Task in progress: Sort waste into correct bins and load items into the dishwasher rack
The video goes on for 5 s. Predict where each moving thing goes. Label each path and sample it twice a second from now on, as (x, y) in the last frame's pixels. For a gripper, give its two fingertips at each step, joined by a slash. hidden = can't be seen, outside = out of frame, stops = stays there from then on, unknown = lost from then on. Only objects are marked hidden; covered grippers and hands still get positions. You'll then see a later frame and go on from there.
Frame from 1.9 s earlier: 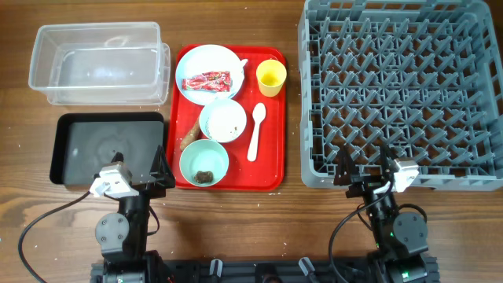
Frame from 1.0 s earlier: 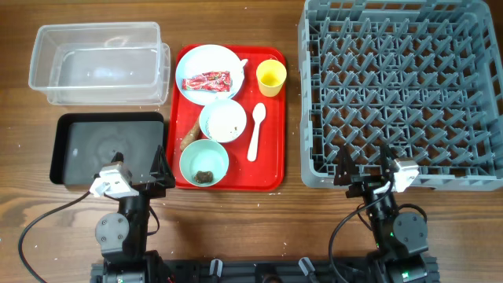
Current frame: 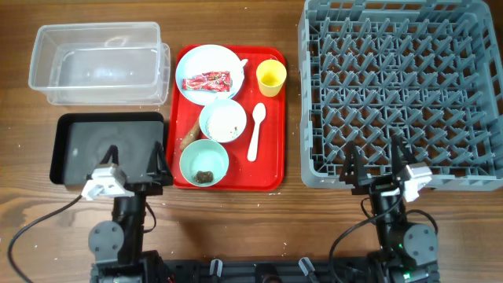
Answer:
red candy wrapper: (207, 81) (208, 81) (209, 81) (212, 83) hidden (111, 78) stops
crumpled white napkin: (215, 72) (218, 73) (220, 74) (225, 76) (184, 36) (105, 68) (88, 79) stops
light blue bowl: (222, 120) (222, 120) (222, 120) (222, 120) (222, 120) (222, 120) (222, 120) (222, 120) (222, 119) (173, 119) (100, 121)
white rice: (224, 124) (224, 124) (224, 124) (224, 124) (224, 124) (224, 124) (224, 124) (224, 124) (223, 123) (173, 123) (100, 128)
robot's left gripper: (115, 145)/(155, 141) (124, 35)/(168, 30) (210, 48)/(236, 45) (203, 80)/(218, 67) (184, 27)/(184, 27) (91, 49)/(113, 29) (146, 63)/(178, 41) (237, 114)/(257, 116) (244, 123)/(246, 124) (232, 98)/(232, 98) (108, 116)/(108, 116)
robot's right gripper: (352, 141)/(393, 135) (357, 76)/(410, 70) (320, 87)/(363, 80) (320, 97)/(363, 90) (320, 97)/(363, 90) (320, 97)/(362, 90) (319, 93)/(362, 86) (320, 100)/(362, 93) stops

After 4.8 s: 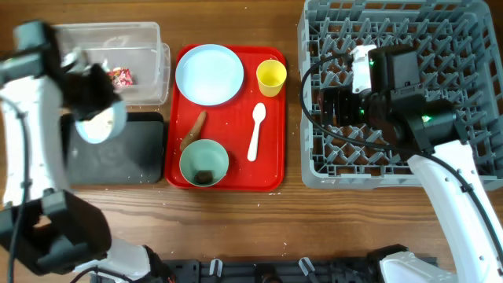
light blue bowl: (101, 121) (99, 121) (98, 121) (133, 103) (187, 75) hidden (220, 120) (220, 122) stops
green bowl: (204, 163) (204, 163) (204, 163) (204, 163) (204, 163) (203, 163) (201, 164) (193, 152) (171, 135) (123, 128) (155, 134)
brown food lump: (204, 177) (204, 177) (204, 177) (204, 177) (204, 177) (203, 177) (201, 178) hidden hidden (115, 140) hidden
white rice: (98, 124) (102, 135) (106, 145) (108, 152) stops
robot's left gripper: (123, 98)/(123, 98) (97, 109)/(97, 109) (84, 96)/(84, 96) (89, 105)/(89, 105) (245, 92)/(245, 92) (233, 124)/(251, 127) (212, 159)/(234, 161) (219, 168)/(219, 168) (205, 128)/(205, 128) (109, 110)/(109, 110) (124, 99)/(124, 99)

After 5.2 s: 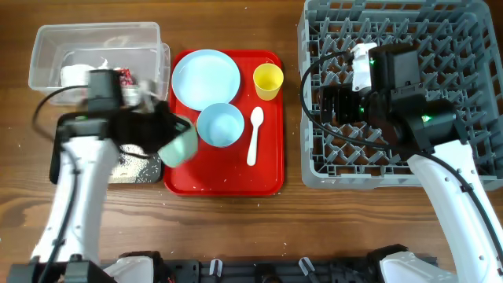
light blue bowl: (220, 125) (224, 123) (225, 123) (226, 123) (227, 123) (227, 123) (227, 123) (225, 123) (223, 124) (229, 80) (321, 27)
green bowl: (176, 141) (205, 165) (205, 166) (206, 168) (206, 169) (210, 169) (211, 169) (211, 169) (211, 169) (207, 171) (207, 171)
carrot: hidden hidden hidden hidden (188, 138) (123, 136) (101, 144) (99, 147) stops
robot's left gripper: (186, 123)/(186, 123) (225, 163)/(230, 164) (195, 122)/(221, 123) (170, 127)/(192, 129) (184, 139)/(199, 140) (126, 115)/(128, 113) (95, 163)/(103, 136) (112, 107)/(145, 80) stops
robot's right gripper: (319, 97)/(362, 90) (314, 94)/(356, 87) (310, 90)/(351, 82) (310, 91)/(351, 83) (310, 91)/(351, 83) (310, 91)/(350, 83) (301, 91)/(339, 82) (240, 121)/(261, 117) (242, 132)/(246, 133) (261, 78)/(261, 78) outside

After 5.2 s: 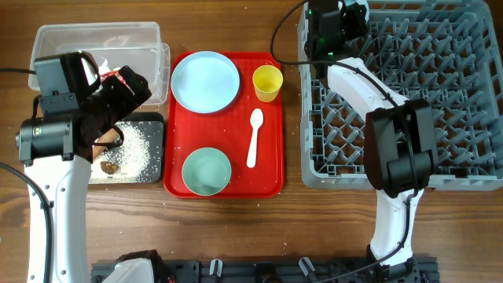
light blue plate: (205, 82) (205, 82) (205, 82) (205, 82) (205, 82) (205, 82) (205, 82) (205, 82) (205, 82) (204, 87) (200, 97)
light blue bowl: (352, 9) (340, 17) (326, 39) stops
green bowl: (207, 171) (207, 171) (207, 171) (207, 171) (234, 129) (278, 105) (327, 88) (333, 93) (325, 104) stops
robot's right gripper: (363, 9)/(363, 9) (343, 32)/(356, 21) (307, 31)/(333, 9) (224, 151)/(247, 146) (240, 155)/(240, 155) (385, 66)/(385, 66) (363, 75)/(364, 75) (322, 110)/(344, 94) (216, 73)/(243, 63) (220, 104)/(237, 105) (232, 108)/(233, 108)

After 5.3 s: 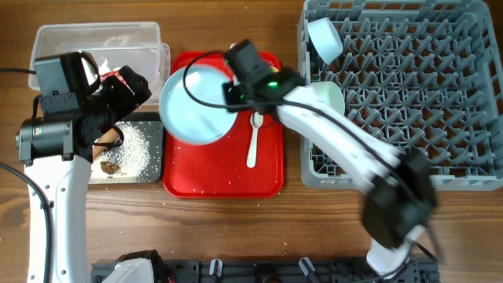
light blue plate: (198, 105) hidden hidden (369, 31) stops
robot's left gripper: (113, 107)/(145, 81) (113, 107)/(145, 81) (113, 107)/(145, 81) (113, 107)/(145, 81) (113, 107)/(145, 81) (113, 107)/(145, 81) (113, 107)/(145, 81) (113, 107)/(145, 81) (151, 49)/(185, 33) (252, 92)/(263, 93) (248, 61)/(270, 60)
robot's right gripper: (235, 96)/(236, 96) (442, 26)/(443, 26) (382, 15)/(404, 5) (272, 73)/(310, 54) (263, 85)/(300, 72) (267, 87)/(297, 85) (271, 93)/(292, 96) (270, 94)/(293, 96) (374, 51)/(408, 62) (373, 58)/(407, 69) (372, 60)/(405, 71)

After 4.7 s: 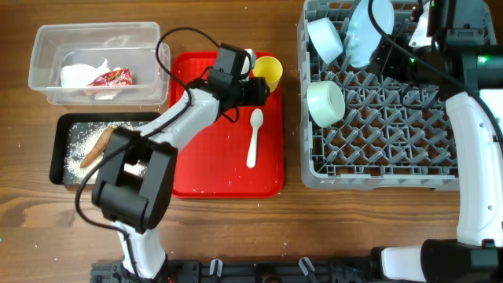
crumpled white napkin: (88, 79) (88, 79) (88, 79) (88, 79) (88, 79) (88, 79) (88, 79) (88, 79) (85, 78) (74, 75) (74, 75)
yellow cup: (267, 75) (266, 75) (231, 57) (233, 61) (237, 62) (332, 98) (362, 137) (353, 155) stops
clear plastic bin: (100, 63) (100, 63) (100, 63) (100, 63) (100, 63) (100, 63) (100, 63) (100, 63) (97, 63) (85, 62) (85, 62)
robot's left gripper: (250, 90)/(269, 90) (252, 73)/(260, 72) (223, 64)/(223, 64) (232, 71)/(232, 71) (233, 71)/(232, 66) (204, 67)/(224, 49) (187, 65)/(212, 47) (187, 65)/(212, 47) (154, 82)/(183, 61) (141, 84)/(170, 62) (141, 84)/(170, 62)
robot's right gripper: (372, 58)/(406, 69) (371, 60)/(405, 72) (266, 64)/(287, 56) (240, 70)/(243, 59) (244, 67)/(247, 59) (334, 85)/(353, 88) (360, 133)/(384, 137) (349, 132)/(388, 139) (259, 109)/(279, 108) (251, 131)/(264, 131) (255, 131)/(256, 131)

